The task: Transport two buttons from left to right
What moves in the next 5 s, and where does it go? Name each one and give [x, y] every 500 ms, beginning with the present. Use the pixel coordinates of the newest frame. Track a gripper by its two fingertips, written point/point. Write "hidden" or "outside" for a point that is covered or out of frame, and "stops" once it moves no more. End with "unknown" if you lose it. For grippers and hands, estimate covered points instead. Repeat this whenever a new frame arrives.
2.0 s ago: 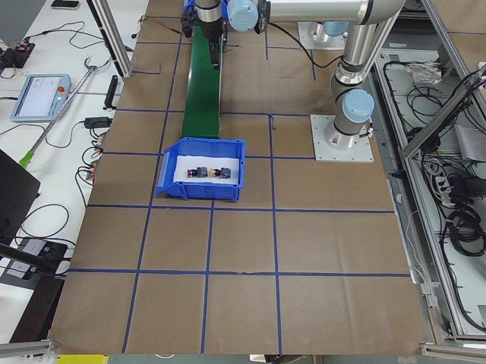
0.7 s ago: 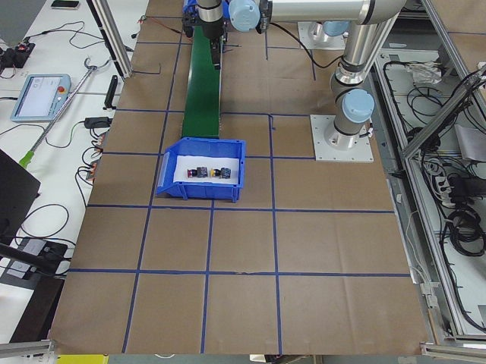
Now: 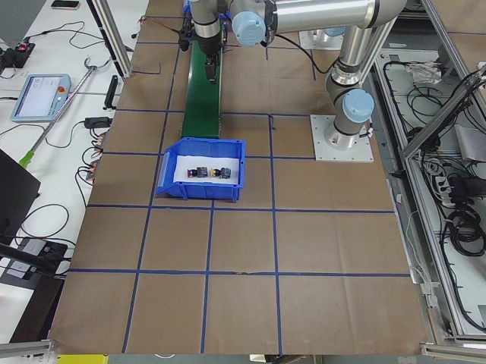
yellow push button: [221, 173] [221, 173] [221, 173] [221, 173] [221, 173] [221, 173] [221, 173] [221, 172] [219, 165] [215, 157] [206, 134]
robot's left gripper: [214, 82]/[217, 65] [215, 128]/[219, 108] [215, 153]/[218, 133] [218, 166]/[220, 147] [218, 175]/[220, 156] [218, 180]/[220, 161] [218, 181]/[221, 163] [219, 178]/[220, 168] [219, 175]/[220, 167] [213, 163]/[214, 154] [204, 143]/[205, 134]

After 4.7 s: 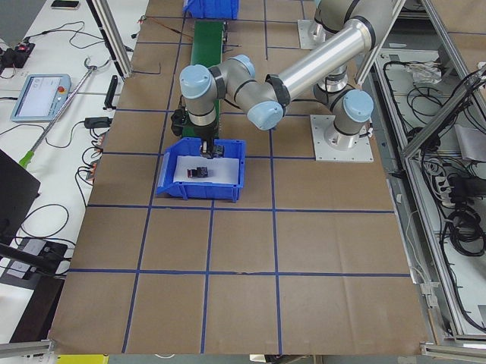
yellow push button: [213, 151] [201, 120] [196, 108] [193, 102] [197, 106] [199, 108] [200, 108] [200, 104] [200, 101] [200, 99] hidden
robot's left gripper: [210, 157]/[211, 148] [199, 127]/[201, 119] [194, 107]/[195, 100] [192, 109]/[193, 102] [196, 112]/[197, 105] [200, 113]/[200, 106] [194, 111]/[195, 99] [190, 96]/[191, 81] [187, 98]/[189, 81] [187, 131]/[191, 112] [189, 156]/[193, 135]

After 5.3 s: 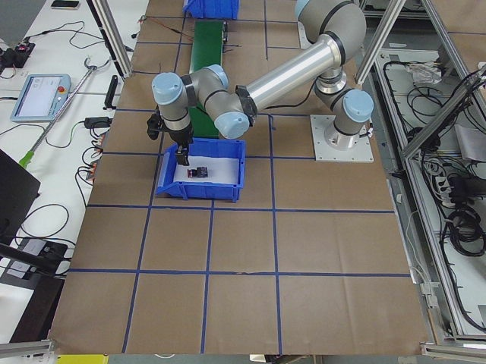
yellow push button: hidden hidden [202, 84] [202, 81] [202, 78] [202, 75] [203, 72] [203, 69] [203, 65] [204, 63] hidden
red push button: [197, 172] [197, 172] [197, 172] [197, 172] [197, 171] [194, 169] [191, 166] [189, 137] [187, 107] [188, 91] [194, 94]
robot's left gripper: [187, 163]/[191, 143] [192, 173]/[195, 154] [197, 177]/[200, 159] [197, 179]/[200, 161] [197, 178]/[199, 164] [196, 175]/[197, 167] [190, 167]/[191, 159] [184, 147]/[186, 138] [179, 116]/[182, 108] [190, 91]/[193, 84] [194, 100]/[197, 94]
robot's right gripper: outside outside outside outside outside outside outside outside outside [231, 3]/outside [223, 7]/outside

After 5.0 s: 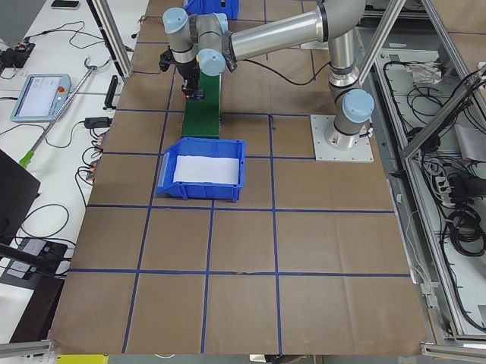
red push button: [194, 94] [197, 105] [199, 113] [200, 112] [200, 111] [201, 107] [201, 103] [202, 100] [202, 96] [202, 93] [203, 90]
robot's left gripper: [195, 101]/[197, 94] [198, 114]/[200, 108] [200, 117]/[202, 111] [198, 117]/[201, 109] [190, 109]/[196, 93] [201, 84]/[203, 68] [219, 71]/[221, 55] [226, 69]/[227, 54] stops
robot's right gripper: [223, 7]/outside [220, 14]/[221, 3] [216, 16]/[217, 6] [214, 18]/[215, 8] [209, 21]/[210, 11] [203, 28]/[205, 18] [206, 34]/[209, 25] [208, 38]/[210, 28] [209, 41]/[211, 33] [205, 25]/[205, 21] outside

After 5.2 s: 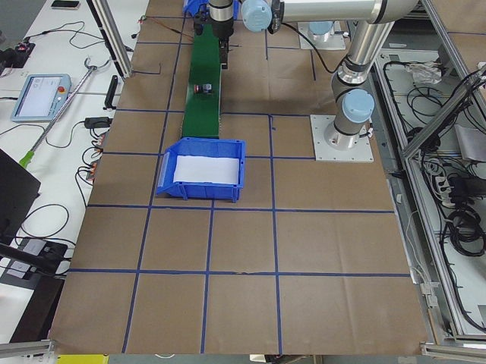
red push button: [203, 89] [203, 85] [203, 82] [204, 79] [204, 76] [204, 73] [204, 70] [205, 66] [205, 63] [205, 60] [205, 57]
robot's right gripper: outside outside outside [227, 2]/outside [227, 2]/outside outside outside outside [207, 1]/outside [208, 9]/outside [207, 18]/[210, 8]

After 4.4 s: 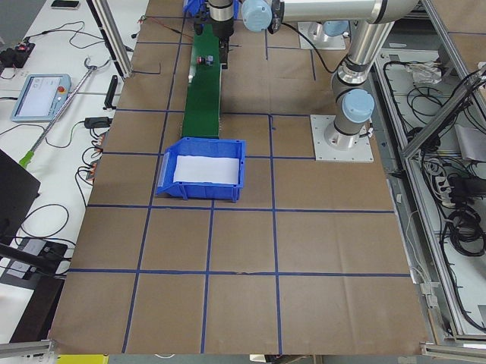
red push button: [205, 60] [205, 57] [206, 55] [206, 51] [206, 48] [206, 45] [206, 42] [206, 39] [205, 34] [204, 28] hidden
robot's right gripper: [208, 9]/outside [208, 17]/[211, 7] [203, 25]/[206, 16] [200, 32]/[203, 24] [201, 34]/[204, 26] [204, 36]/[207, 27] [207, 39]/[210, 30] [210, 42]/[212, 34] [210, 43]/[212, 36] [206, 29]/[207, 24] outside

